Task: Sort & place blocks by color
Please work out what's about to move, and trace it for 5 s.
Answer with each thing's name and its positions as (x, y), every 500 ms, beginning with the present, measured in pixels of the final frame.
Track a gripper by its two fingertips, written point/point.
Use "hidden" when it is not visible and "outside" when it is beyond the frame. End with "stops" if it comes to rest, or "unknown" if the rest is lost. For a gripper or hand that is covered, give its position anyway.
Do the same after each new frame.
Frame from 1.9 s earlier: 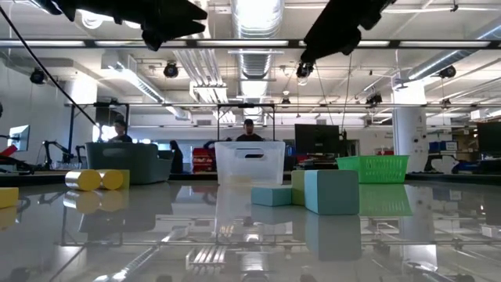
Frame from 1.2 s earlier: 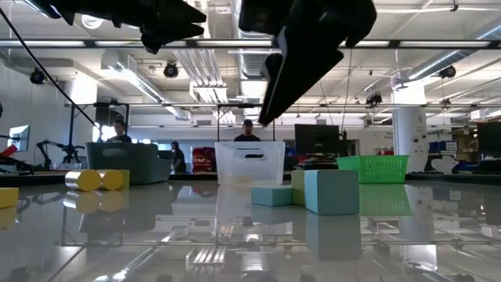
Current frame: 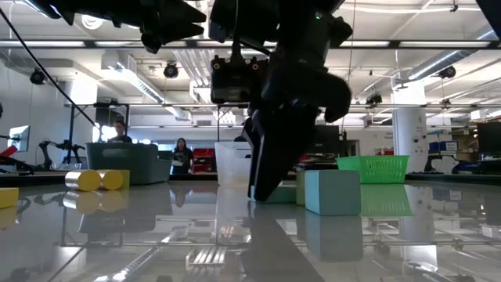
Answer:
flat teal block: (276, 193) (273, 193) (269, 112) (261, 34) (266, 8) (271, 3) (273, 2) (269, 2) (267, 14) (269, 18) (270, 18)
robot's left gripper: (203, 29)/(205, 18) (203, 26)/(205, 15) (203, 26)/(205, 16) (206, 25)/(207, 13) (237, 20)/(236, 5) (258, 21)/(256, 4) (267, 9)/outside (283, 5)/outside (281, 23)/(280, 11) (282, 37)/(282, 26) (283, 35)/(283, 24)
robot's right gripper: (261, 199)/(256, 198) (255, 198)/(252, 196) (251, 115)/(249, 116) (242, 12)/(243, 21) outside outside outside outside outside outside/(269, 25) (259, 5)/(261, 17)

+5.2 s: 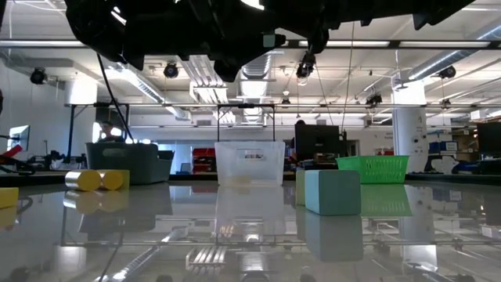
flat teal block: (269, 19) (319, 67) (349, 96) hidden hidden hidden hidden hidden hidden hidden hidden
yellow cylinder: (83, 180) (83, 180) (83, 180) (83, 180) (83, 180) (83, 180) (83, 180) (83, 180) (81, 180) (68, 181) (73, 169)
robot's left gripper: (283, 37)/(283, 22) (278, 39)/(277, 16) (275, 27)/(274, 3) (274, 30)/(274, 6) (273, 39)/(273, 14) (167, 142)/(174, 133) (85, 158)/(96, 159) (82, 163)/(61, 165) (82, 172)/(60, 176) (81, 186)/(61, 191) (78, 177)/(68, 179)
robot's right gripper: (260, 7)/(261, 16) (290, 45)/(292, 51) (342, 109)/(346, 109) (361, 156)/(366, 155) (359, 161)/(368, 158) (342, 100)/(350, 101) (328, 53)/(333, 57) (322, 65)/(327, 67) (322, 70)/(327, 72) (323, 70)/(327, 72) (313, 70)/(316, 72)

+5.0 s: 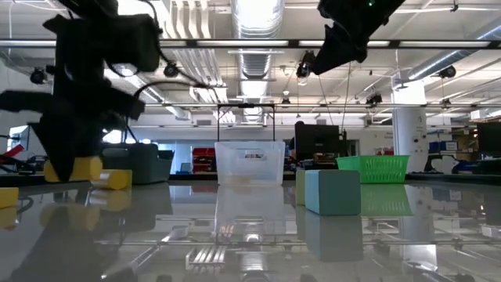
yellow cylinder: (73, 169) (134, 120) (195, 72) (234, 48) (241, 62) (255, 90) (260, 130) (255, 158) (262, 168) stops
robot's left gripper: (78, 177)/(68, 179) (206, 64)/(203, 59) (237, 44)/(237, 38) (240, 44)/(241, 38) (226, 65)/(228, 59) (191, 58)/(197, 55) (183, 61)/(187, 57) (182, 63)/(187, 59) (176, 85)/(183, 76) (156, 114)/(165, 105) (70, 117)/(51, 84)
robot's right gripper: (313, 70)/(316, 72) (264, 23)/(265, 36) (226, 15)/(229, 32) (225, 20)/(227, 28) (223, 31)/(225, 37) (247, 84)/(250, 84) (252, 131)/(255, 129) (247, 146)/(252, 142) (260, 101)/(263, 100) (276, 75)/(278, 77) (287, 68)/(288, 70)

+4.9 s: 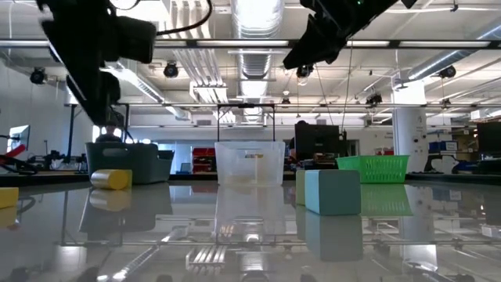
flat teal block: hidden hidden hidden hidden hidden hidden (121, 89) (179, 58) (230, 25) (254, 9) (266, 5)
long yellow block: (5, 198) (5, 198) (5, 198) (5, 198) (9, 199) (16, 199) (27, 200) stops
robot's left gripper: (100, 125)/(93, 101) outside outside outside outside outside (81, 129)/(60, 129) (176, 66)/(176, 64) (230, 27)/(231, 23) (261, 16)/(262, 9) (273, 2)/outside
robot's right gripper: (285, 63)/(286, 66) (286, 73)/(287, 75) (284, 70)/(284, 72) (284, 69)/(284, 71) (279, 63)/(280, 65) (278, 59)/(279, 61) (279, 69)/(279, 71) (285, 65)/(285, 66) (292, 33)/(292, 35) outside outside

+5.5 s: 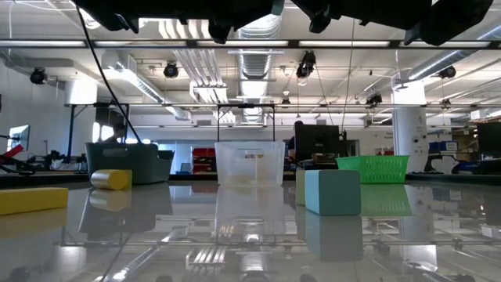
flat teal block: (278, 2) (310, 54) (342, 107) (361, 139) hidden hidden hidden hidden hidden hidden hidden
robot's left gripper: (279, 3)/outside (277, 19)/(282, 2) (248, 55)/(258, 43) (248, 51)/(258, 39) (248, 51)/(258, 39) (246, 59)/(257, 46) (179, 137)/(190, 135) (114, 156)/(127, 158) (106, 160)/(120, 162) (99, 167)/(116, 174) (95, 176)/(114, 184)
robot's right gripper: outside outside (326, 99)/(331, 98) (356, 148)/(362, 146) (358, 160)/(366, 157) (349, 128)/(355, 127) (333, 79)/(336, 80) (325, 74)/(327, 75) stops

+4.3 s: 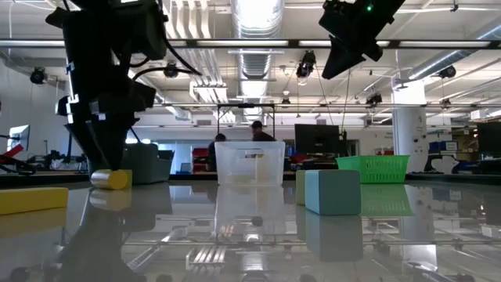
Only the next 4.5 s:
yellow cylinder: (110, 179) (110, 179) (109, 179) (148, 148) (216, 76) (247, 71) (247, 130) (247, 160) (247, 167) (247, 169)
robot's left gripper: (99, 165)/(116, 169) (96, 170)/(114, 178) (102, 180)/(122, 187) (117, 173)/(132, 176) (233, 62)/(235, 35) (250, 74)/(258, 65) (244, 131)/(250, 133) (241, 148)/(247, 151) (242, 144)/(249, 148) (233, 102)/(237, 96)
robot's right gripper: (325, 76)/(327, 77) (325, 77)/(327, 77) (325, 77)/(327, 77) (322, 79)/(324, 80) (291, 48)/(290, 48) (315, 35)/(313, 36) (334, 33)/(332, 36) (332, 35)/(331, 37) stops

